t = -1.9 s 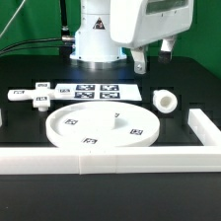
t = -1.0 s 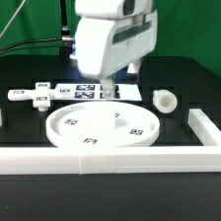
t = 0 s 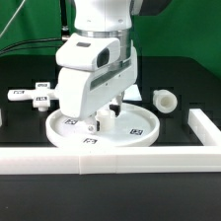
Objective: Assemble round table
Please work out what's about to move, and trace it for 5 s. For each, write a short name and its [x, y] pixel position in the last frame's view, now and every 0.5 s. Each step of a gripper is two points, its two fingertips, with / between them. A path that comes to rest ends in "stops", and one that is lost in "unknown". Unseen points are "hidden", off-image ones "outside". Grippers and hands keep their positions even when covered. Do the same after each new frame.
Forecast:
white round tabletop: [103, 126] [103, 125] [109, 126] [120, 127] [128, 129] [136, 130] [141, 131] stops
gripper: [95, 130]/[113, 116] [99, 127]/[110, 118] [99, 127]/[110, 118] [122, 131]/[131, 121] [138, 134]/[145, 123] [135, 134]/[147, 119] [125, 99]/[148, 91] [143, 96]/[169, 89] [144, 93]/[177, 89] [150, 93]/[184, 91] [149, 90]/[183, 89]

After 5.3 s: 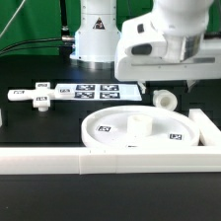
white round tabletop: [141, 131] [141, 131] [140, 131] [139, 130] [136, 130] stops
white cylindrical table leg: [165, 101] [165, 101] [165, 101] [165, 101] [166, 96] [168, 84] [170, 75] [169, 76] [165, 77] [154, 77] [143, 76]
gripper: [150, 93]/[183, 91] [150, 95]/[182, 94] [150, 103]/[181, 102] [155, 105]/[177, 105] [157, 102]/[177, 101] [156, 73]/[177, 71] [157, 78]/[179, 75] [158, 75]/[181, 72] [154, 75]/[178, 73] [156, 69]/[181, 67] [134, 68]/[159, 67]

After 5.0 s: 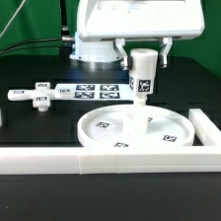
white round tabletop: [136, 129] [136, 129] [136, 129] [134, 128] [131, 127] stops
white cylindrical table leg: [143, 76] [144, 81] [141, 87] [138, 94] [133, 99] [130, 99] stops
gripper: [134, 68]/[159, 67] [134, 72]/[158, 71] [130, 80]/[154, 79] [129, 86]/[152, 84] [123, 92]/[146, 91] [116, 93]/[152, 90] [114, 73]/[152, 71] [116, 77]/[154, 74] [113, 79]/[150, 73] [112, 84]/[148, 77] [112, 88]/[145, 82]

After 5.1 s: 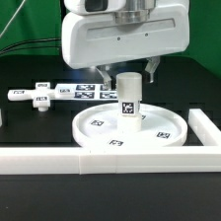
white round tabletop: [130, 127] [123, 125] [123, 125] [123, 125] [123, 125] [123, 125] [123, 125] [125, 126] [133, 127] [139, 128] [139, 128]
white cylindrical table leg: [129, 99] [123, 96] [123, 96] [123, 97] [123, 97] [123, 97] [123, 97] [124, 98] [134, 99] [141, 99] [141, 99]
gripper: [114, 88]/[143, 82] [128, 85]/[130, 85] [130, 84]/[130, 84] [121, 82]/[140, 79] [108, 86]/[143, 80] [105, 89]/[140, 83] [109, 90]/[136, 84] [112, 89]/[134, 85] [120, 89]/[145, 89] [132, 87]/[153, 91] [134, 87]/[150, 92]

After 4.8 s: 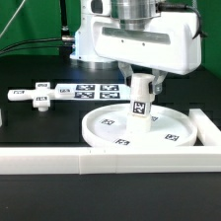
gripper: [134, 87]/[153, 91] [137, 88]/[146, 94] [140, 87]/[142, 95] [141, 85]/[154, 96] [134, 87]/[163, 92] [130, 89]/[169, 88] [129, 91]/[168, 84] [130, 93]/[163, 83] [133, 96]/[156, 84] [135, 99]/[145, 85] [140, 99]/[135, 87]

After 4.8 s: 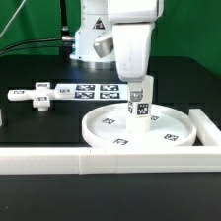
gripper: [138, 99]/[138, 87] [142, 99]/[131, 88] [142, 96]/[135, 90] [140, 97]/[136, 90] [132, 96]/[143, 90] [130, 96]/[147, 91] [127, 94]/[151, 92] [128, 93]/[152, 93] [132, 91]/[152, 94] [138, 90]/[152, 95] [135, 90]/[164, 95]

